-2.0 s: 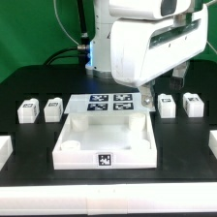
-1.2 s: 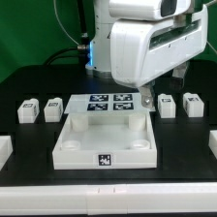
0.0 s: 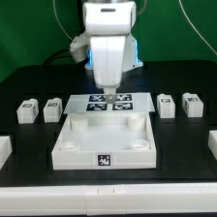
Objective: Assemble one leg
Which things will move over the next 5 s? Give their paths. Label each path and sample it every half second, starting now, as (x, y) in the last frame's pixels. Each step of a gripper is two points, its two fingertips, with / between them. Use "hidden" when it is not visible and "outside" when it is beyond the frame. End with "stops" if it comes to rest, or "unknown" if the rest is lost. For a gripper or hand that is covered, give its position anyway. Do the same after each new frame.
white square tabletop: (106, 140) (106, 140) (106, 140) (106, 140) (104, 141) (113, 143) (160, 152) (161, 156) (171, 162) (172, 164) (172, 164)
gripper: (110, 101)/(111, 88) (108, 104)/(109, 90) (107, 129)/(109, 114) (108, 126)/(110, 118) (109, 122)/(109, 121) (109, 122)/(109, 121) (153, 131)/(152, 130) (151, 131)/(151, 130) (164, 140)/(164, 139) (163, 140)/(163, 139) (165, 148)/(160, 132)

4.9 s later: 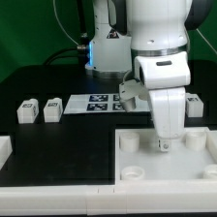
gripper: (166, 148)/(160, 133) (165, 148)/(159, 132) (172, 106)/(172, 96) (172, 105)/(193, 96) (196, 97)/outside (195, 97)/outside (192, 97)/outside (182, 94)/(214, 92) (178, 93)/(209, 93) (178, 94)/(210, 94) (177, 94)/(208, 95)

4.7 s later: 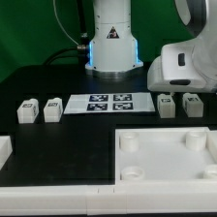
white table leg with tags: (193, 105) (194, 105) (195, 105) (197, 104) (201, 104) (202, 100) (194, 84) (198, 74) (205, 46) (210, 53) (215, 54)
gripper: (178, 94)/(209, 94) (176, 94)/(208, 95) (182, 96)/(212, 98) (190, 100)/outside (198, 100)/(211, 101) (198, 100)/(211, 101) (182, 76)/(196, 75) (187, 75)/(202, 75) (197, 41)/(214, 40) (199, 48)/outside (214, 48)/outside

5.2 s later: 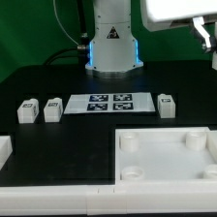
white table leg with tags: (215, 55) (215, 77) (215, 103) (215, 121) (215, 127) (214, 133) (215, 141) (215, 145) stops
gripper: (215, 50)/outside (215, 70)/outside (204, 93)/outside (211, 118)/outside (210, 121)/outside (202, 126)/outside (207, 136)/outside (209, 143)/outside (208, 142)/outside (201, 145)/outside (195, 146)/outside

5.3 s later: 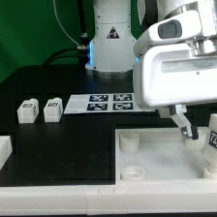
white square tabletop: (172, 164) (172, 164) (172, 164) (172, 164) (172, 164) (172, 163) (172, 162) (171, 161) (171, 159) (171, 160) (172, 162)
gripper: (196, 143)/outside (204, 127)/outside (199, 134)/outside (195, 133)/outside (194, 133)/outside (202, 138)/outside outside outside outside (212, 131)/outside (213, 132)/outside

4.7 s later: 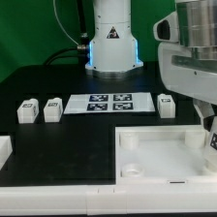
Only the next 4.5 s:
gripper: (215, 130)/outside (212, 132)/outside (205, 128)/outside (198, 133)/outside (202, 135)/outside (214, 133)/outside outside (208, 131)/outside (201, 137)/outside (214, 135)/outside

